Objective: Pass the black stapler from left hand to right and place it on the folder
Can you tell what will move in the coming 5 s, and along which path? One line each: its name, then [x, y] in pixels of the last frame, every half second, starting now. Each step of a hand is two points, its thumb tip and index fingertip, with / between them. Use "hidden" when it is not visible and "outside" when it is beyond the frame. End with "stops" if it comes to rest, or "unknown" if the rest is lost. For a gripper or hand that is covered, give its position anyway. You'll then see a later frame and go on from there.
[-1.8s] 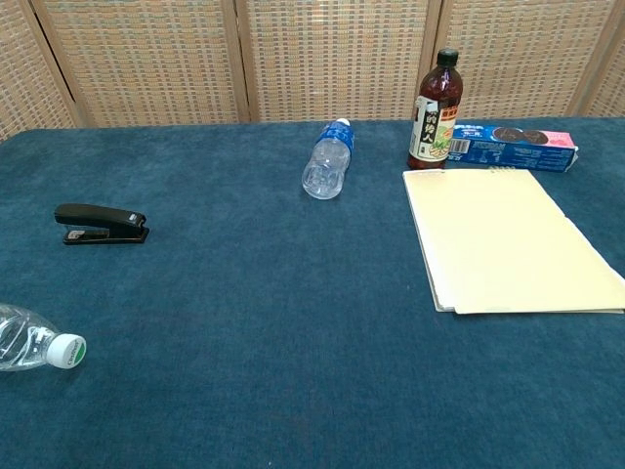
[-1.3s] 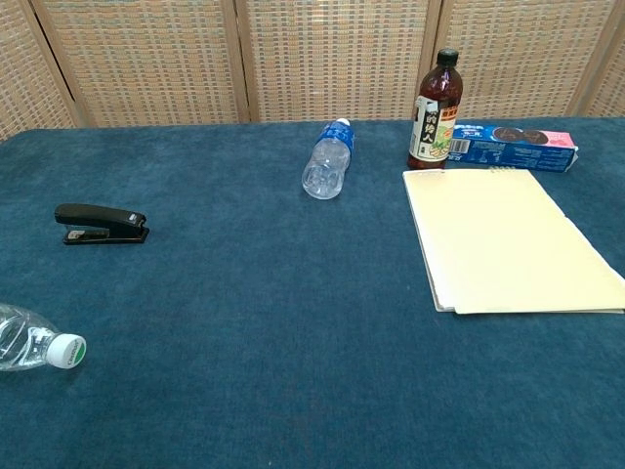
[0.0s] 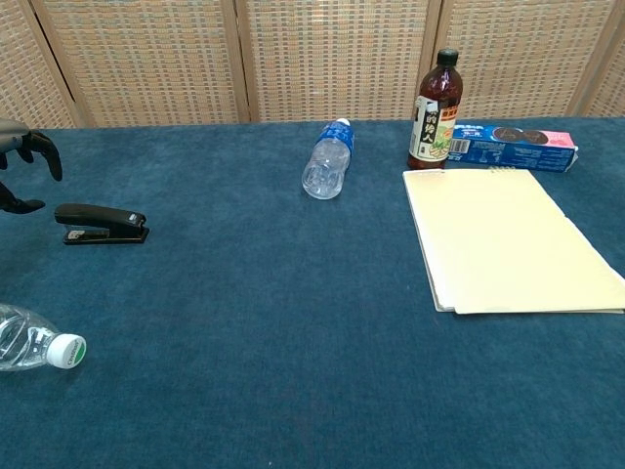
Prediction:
black stapler: [102, 224] [102, 224] [102, 224] [108, 222] [165, 202] [251, 195] [317, 210] [339, 223] [338, 228] stops
left hand: [44, 203]/[59, 179] [61, 218]/[78, 189] [79, 239]/[97, 208] [95, 233]/[113, 207] [149, 216]/[169, 188] [237, 209]/[255, 181] [306, 222]/[322, 195] [329, 235]/[346, 207] [324, 237]/[349, 202] [308, 192]/[333, 147] [129, 176]/[146, 121]

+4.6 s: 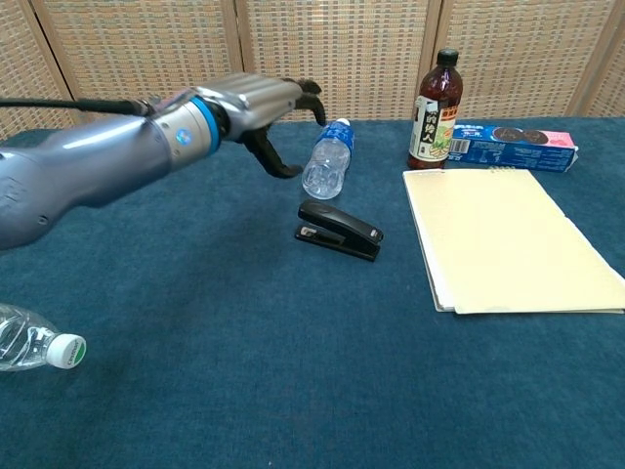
black stapler: [339, 231] [339, 231] [339, 231] [339, 231] [339, 231] [339, 231] [339, 231] [339, 231] [339, 231] [341, 227] [352, 218]
left hand: [301, 170]/[322, 124] [86, 178]/[102, 120] outside outside outside outside outside outside outside outside outside
right hand: outside outside outside [537, 234]/[504, 157] [438, 254]/[411, 183] [343, 253]/[327, 191] [322, 248]/[311, 189] [326, 249]/[318, 191] [337, 254]/[334, 203] [345, 250]/[346, 209] [356, 235]/[357, 201]

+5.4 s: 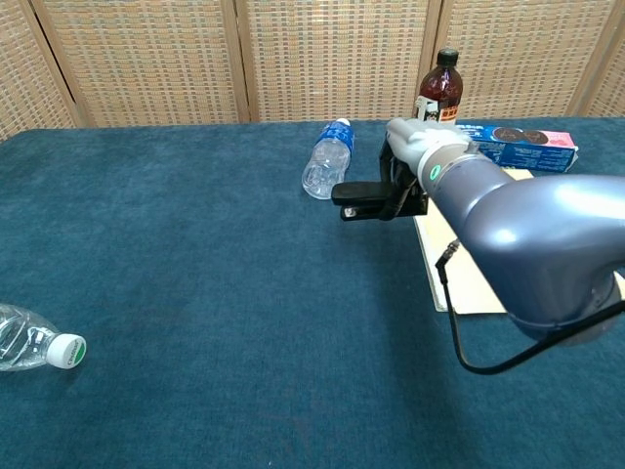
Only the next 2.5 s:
black stapler: [380, 199] [454, 173] [478, 191] [482, 207] [484, 220] [484, 220]
right hand: [382, 217]/[385, 182] [450, 191]/[457, 156] [473, 208]/[484, 173] [483, 227]/[491, 189] [491, 243]/[496, 202] [499, 229]/[502, 166]

